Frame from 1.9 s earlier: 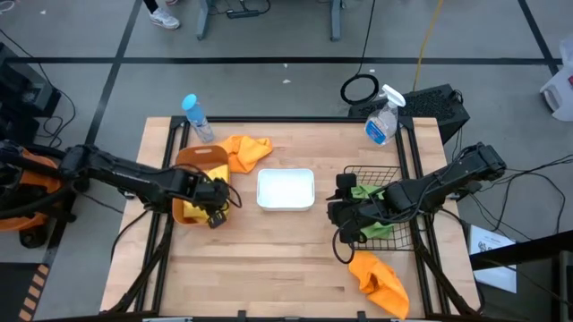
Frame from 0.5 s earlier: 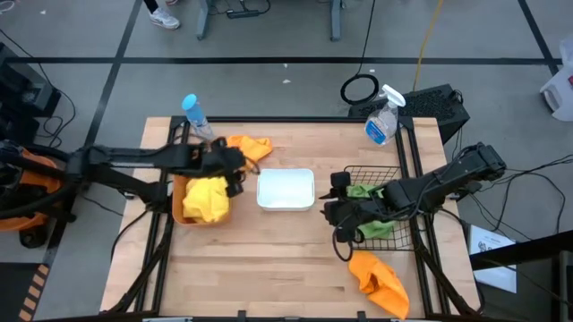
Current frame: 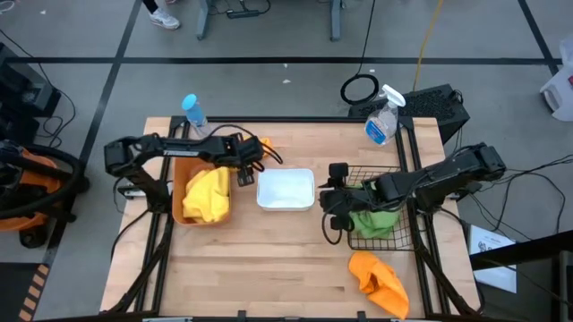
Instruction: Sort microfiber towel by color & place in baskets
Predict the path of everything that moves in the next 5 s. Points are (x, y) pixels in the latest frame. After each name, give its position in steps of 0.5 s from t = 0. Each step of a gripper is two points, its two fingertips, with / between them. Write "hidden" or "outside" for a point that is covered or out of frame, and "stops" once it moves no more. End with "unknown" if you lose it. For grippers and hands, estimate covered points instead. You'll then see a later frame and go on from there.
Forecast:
orange microfiber towel: (245, 151) (246, 151) (248, 150) (257, 140) (262, 138) (271, 161) (277, 172) (283, 179) (291, 186) stops
robot's left gripper: (246, 154)/(249, 167) (248, 160)/(250, 169) (251, 165)/(251, 166) (257, 143)/(257, 143) (254, 128)/(254, 128) (268, 147)/(268, 147) (284, 170)/(284, 171) (280, 171)/(281, 178) (246, 158)/(249, 169) (256, 166)/(256, 171) (244, 166)/(245, 169)
robot's right gripper: (319, 199)/(319, 188) (320, 198)/(320, 187) (318, 200)/(317, 189) (317, 201)/(317, 190) (303, 200)/(304, 188) (291, 189)/(296, 168) (282, 182)/(290, 159) (285, 177)/(285, 176) (293, 188)/(293, 187) stops

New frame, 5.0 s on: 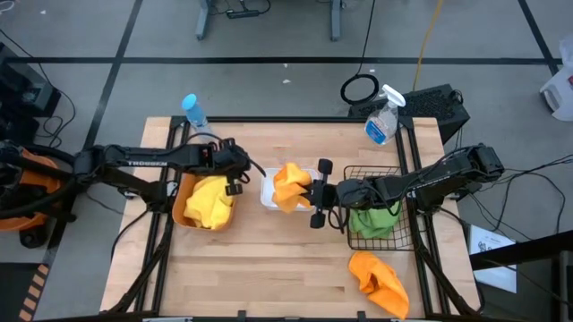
robot's left gripper: (244, 166)/(245, 169) (239, 157)/(240, 160) (240, 209)/(240, 212) (238, 241)/(237, 244) (230, 224)/(230, 227) (249, 214)/(250, 217) (268, 189)/(271, 198) (284, 185)/(290, 200) (284, 189)/(284, 190) stops
robot's right gripper: (293, 189)/(293, 189) (294, 188)/(294, 188) (290, 181)/(290, 181) (289, 181)/(289, 181) (288, 184)/(288, 183) (288, 185)/(288, 185) (290, 188)/(290, 188) (289, 190)/(289, 189) (298, 203)/(298, 192) (304, 192)/(307, 178) (296, 189)/(296, 188)

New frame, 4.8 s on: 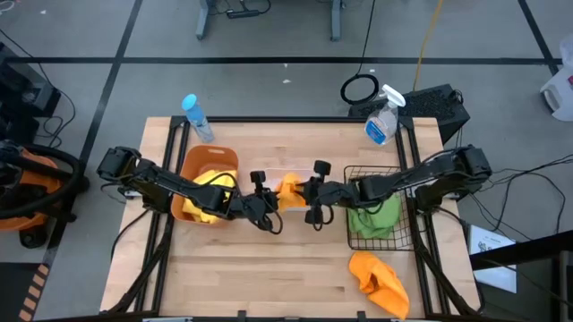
robot's left gripper: (282, 193)/(282, 195) (281, 187)/(282, 191) (279, 178)/(283, 191) (280, 178)/(284, 190) (286, 176)/(288, 181) (272, 187)/(274, 193) (277, 188)/(279, 192) (282, 192)/(283, 197) (285, 187)/(287, 192) (289, 194)/(290, 199) (287, 194)/(288, 199)

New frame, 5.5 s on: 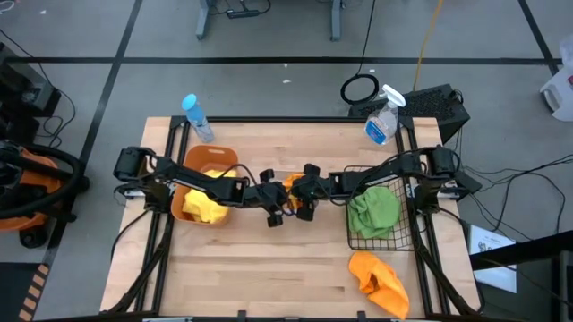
robot's left gripper: (289, 194)/(289, 199) (289, 192)/(290, 197) (289, 197)/(290, 202) (294, 217)/(294, 222) (292, 219)/(293, 225) (295, 222)/(295, 227) (285, 256)/(285, 262) (275, 274)/(273, 279) (278, 268)/(277, 273) (280, 266)/(280, 272) (289, 261)/(289, 267)
robot's right gripper: (293, 193)/(293, 193) (292, 190)/(292, 190) (307, 211)/(307, 211) (333, 237)/(333, 237) (350, 266)/(350, 262) (362, 268)/(364, 261) (380, 285)/(381, 277) (386, 292)/(394, 276) (380, 290)/(389, 273) (383, 287)/(385, 284) (382, 293)/(383, 292)

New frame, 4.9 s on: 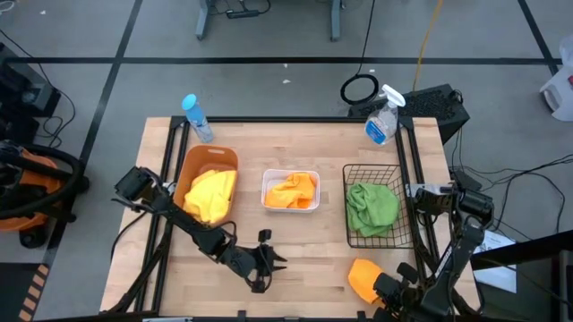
orange microfiber towel: (372, 284) (356, 276) (337, 249) (319, 218) (309, 204) (306, 196) (303, 193) (296, 195) stops
robot's left gripper: (286, 262)/(285, 268) (300, 255)/(300, 261) (296, 221)/(297, 228) (291, 217)/(292, 234) (296, 195)/(300, 216) (297, 195)/(299, 207) (292, 185)/(292, 186) (280, 182)/(280, 183) (269, 184)/(269, 186) (274, 181)/(274, 183) (283, 189)/(283, 190)
robot's right gripper: (383, 292)/(384, 291) (368, 292)/(368, 291) (344, 241)/(345, 239) (331, 208)/(332, 207) (318, 199)/(318, 197) (310, 199)/(310, 197) (323, 200)/(323, 187) (336, 196)/(338, 180) (332, 192)/(336, 177) (329, 195)/(332, 184) (302, 202)/(302, 201)

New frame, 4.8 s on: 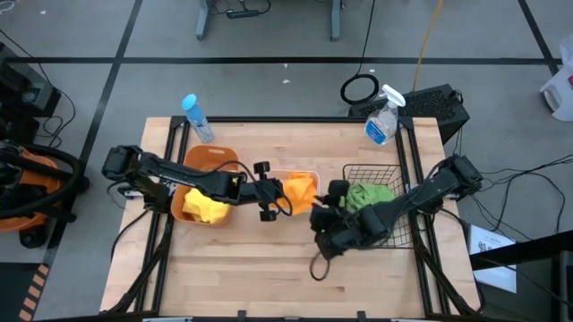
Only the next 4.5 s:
robot's left gripper: (282, 188)/(282, 189) (283, 189)/(283, 190) (282, 185)/(284, 195) (288, 188)/(290, 202) (289, 189)/(289, 190) (287, 187)/(287, 188) (288, 184)/(288, 185) (282, 187)/(283, 188) (285, 183)/(285, 183) (285, 191)/(285, 191)
robot's right gripper: (315, 201)/(317, 195) (290, 198)/(290, 197) (296, 190)/(296, 190) (298, 189)/(298, 189) (298, 195)/(298, 195) (298, 194)/(298, 194) (298, 196)/(298, 196) (299, 196)/(299, 196) (299, 195)/(299, 195) (299, 184)/(299, 184)

